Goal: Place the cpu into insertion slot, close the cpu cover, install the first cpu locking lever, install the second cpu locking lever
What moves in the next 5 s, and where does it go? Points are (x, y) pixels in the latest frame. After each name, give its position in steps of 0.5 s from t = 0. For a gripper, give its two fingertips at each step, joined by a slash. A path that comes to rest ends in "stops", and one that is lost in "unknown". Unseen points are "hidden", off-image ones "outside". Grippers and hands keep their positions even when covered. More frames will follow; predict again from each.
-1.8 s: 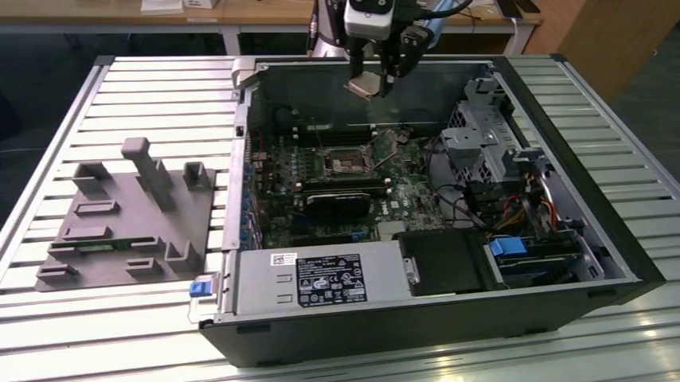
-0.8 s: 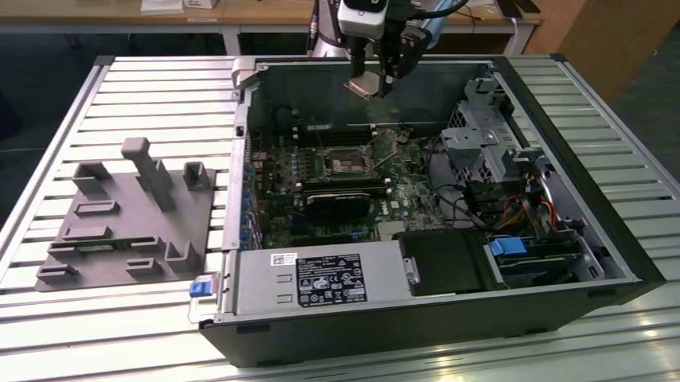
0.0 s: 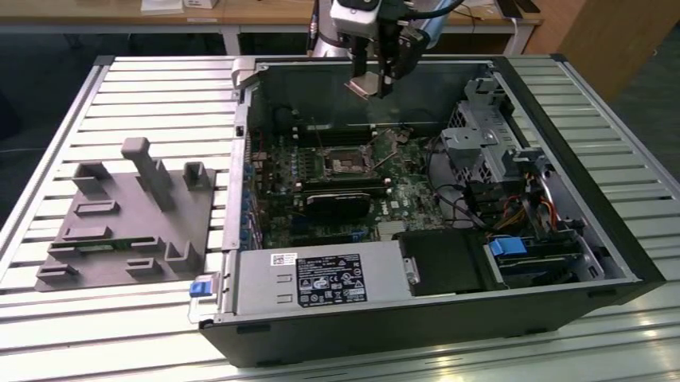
gripper: (380, 106)/(359, 89) (380, 107)/(360, 89) (380, 108)/(361, 90) (378, 110)/(361, 91) (377, 111)/(361, 92) (376, 113)/(361, 93) (375, 114)/(362, 94) (374, 115)/(363, 95) (373, 116)/(363, 96) stops

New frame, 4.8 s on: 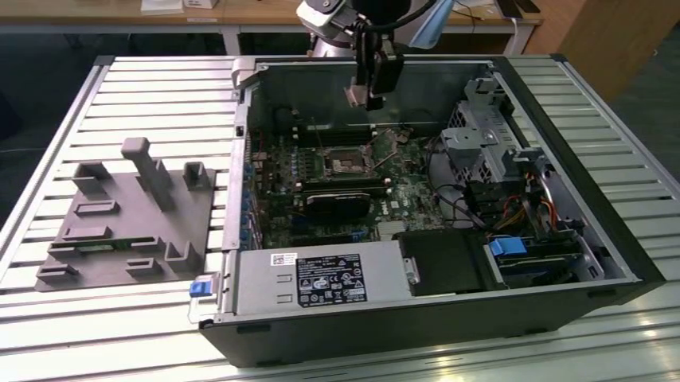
silver cpu chip: (361, 95) (360, 97) (360, 100) (360, 102) (360, 104) (359, 106) (359, 109) (358, 111) (358, 114) (357, 118) (357, 122)
gripper: (371, 119)/(363, 98) (370, 121)/(362, 101) (369, 123)/(362, 103) (369, 125)/(361, 105) (368, 127)/(361, 106) (368, 129)/(361, 108) (367, 131)/(361, 111) (367, 133)/(361, 113) (367, 136)/(361, 115) (366, 139)/(360, 119) (366, 143)/(360, 123)

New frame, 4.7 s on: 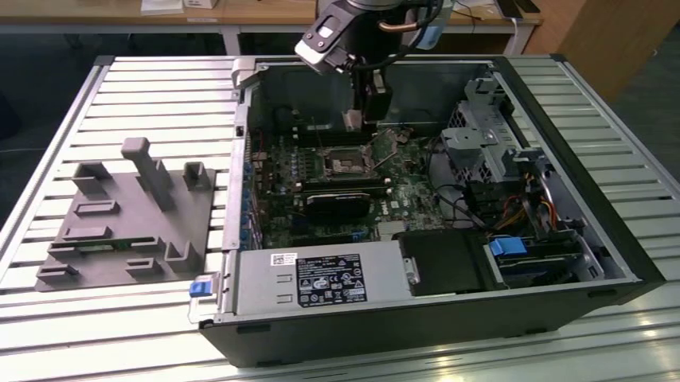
silver cpu chip: (357, 120) (356, 124) (356, 127) (355, 129) (355, 131) (354, 131) (353, 132) (352, 132) (352, 134) (352, 137) (351, 140)
gripper: (366, 141)/(360, 121) (365, 144)/(360, 124) (365, 148)/(359, 128) (365, 150)/(359, 130) (364, 150)/(359, 131) (363, 151)/(357, 131) (361, 151)/(356, 132) (360, 150)/(354, 131) (359, 152)/(354, 133) (359, 155)/(354, 136) (358, 159)/(353, 140)

